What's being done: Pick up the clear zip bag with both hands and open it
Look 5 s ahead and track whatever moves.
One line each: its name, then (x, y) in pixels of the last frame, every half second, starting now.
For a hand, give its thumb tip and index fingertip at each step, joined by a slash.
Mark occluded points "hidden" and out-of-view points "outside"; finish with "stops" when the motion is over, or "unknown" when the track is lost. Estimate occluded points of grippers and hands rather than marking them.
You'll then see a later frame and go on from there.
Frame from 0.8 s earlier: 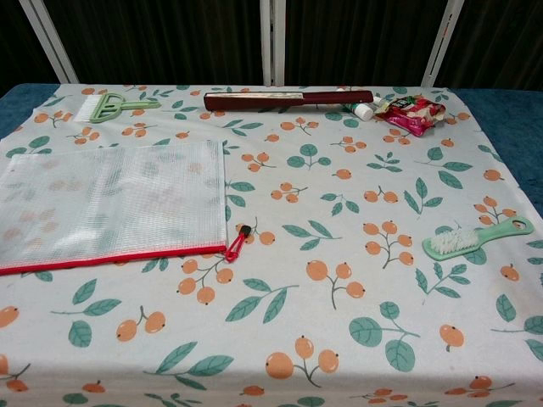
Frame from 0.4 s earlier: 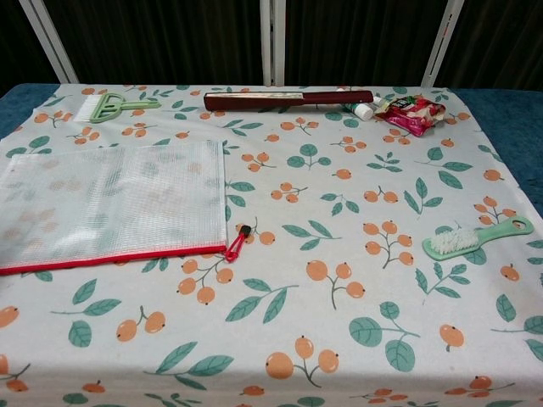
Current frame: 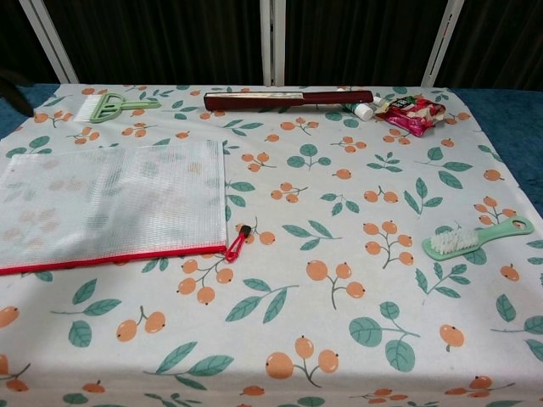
clear zip bag with red zipper: (105, 204) (105, 204) (105, 204) (105, 204) (105, 204) (105, 204) (105, 204) (105, 204) (104, 202) (95, 192) (77, 177)
left robot hand: (0, 140)/(32, 115) (150, 191)/(180, 180) (216, 225)/(235, 223) (232, 253)/(244, 253) (247, 259)/(267, 250) (249, 265)/(266, 250) (247, 274)/(255, 261) (248, 273)/(253, 265) (242, 243)/(246, 238) (212, 178)/(217, 173) (144, 96)/(149, 91)

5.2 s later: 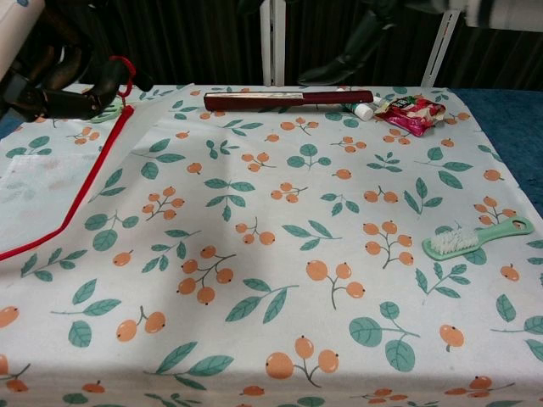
clear zip bag with red zipper: (70, 170) (65, 165) (66, 166) (83, 148) (126, 119) (159, 99) (202, 87) (246, 88) (254, 94) (239, 181) (252, 194)
left robot hand: (117, 63)/(121, 58) (94, 42)/(101, 47) (84, 41)/(90, 46) (73, 52)/(81, 55) (67, 82)/(74, 78) (79, 111)/(84, 105) (95, 161)/(99, 155) (89, 198)/(91, 192) (66, 199)/(68, 193) (31, 152)/(27, 119) outside
right robot hand: (299, 81)/(239, 12) (175, 100)/(133, 59) (132, 125)/(107, 95) (116, 87)/(110, 71) (126, 45)/(127, 36) (143, 16)/(148, 10) (186, 3)/(192, 1) (255, 0)/(260, 0) (280, 0)/(283, 0) (300, 129)/(300, 120) outside

